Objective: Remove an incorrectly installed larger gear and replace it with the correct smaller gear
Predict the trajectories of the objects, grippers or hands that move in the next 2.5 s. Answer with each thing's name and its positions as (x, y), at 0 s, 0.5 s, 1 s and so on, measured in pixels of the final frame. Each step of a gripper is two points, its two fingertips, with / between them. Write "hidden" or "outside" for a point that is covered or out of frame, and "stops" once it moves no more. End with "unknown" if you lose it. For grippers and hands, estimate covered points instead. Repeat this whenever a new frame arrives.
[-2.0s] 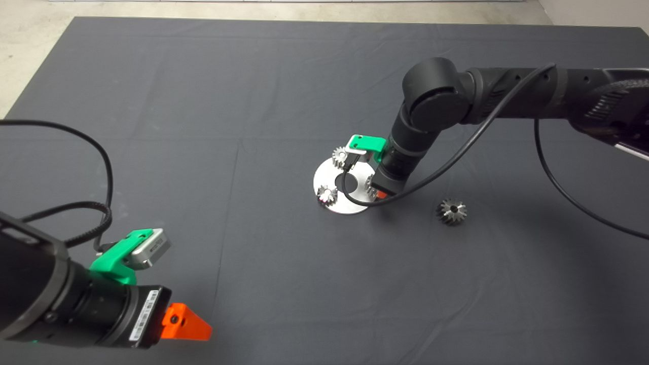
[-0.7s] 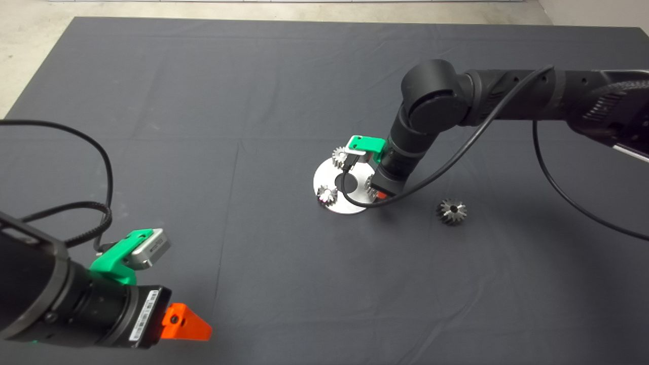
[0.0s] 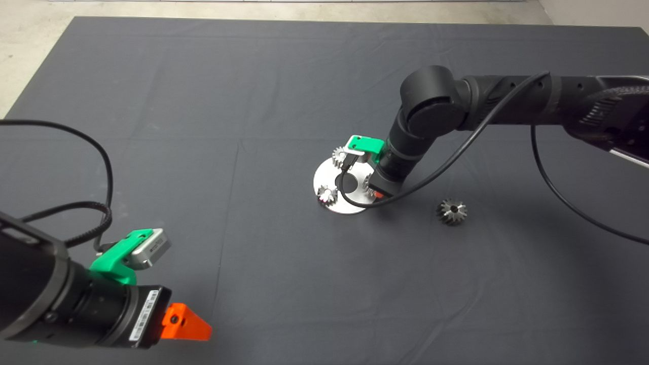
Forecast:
robot's right gripper: (380, 193)/(385, 183) (380, 193)/(385, 182) (380, 194)/(388, 180) (430, 202)/(439, 185) (477, 253)/(504, 238) (517, 296)/(556, 278)

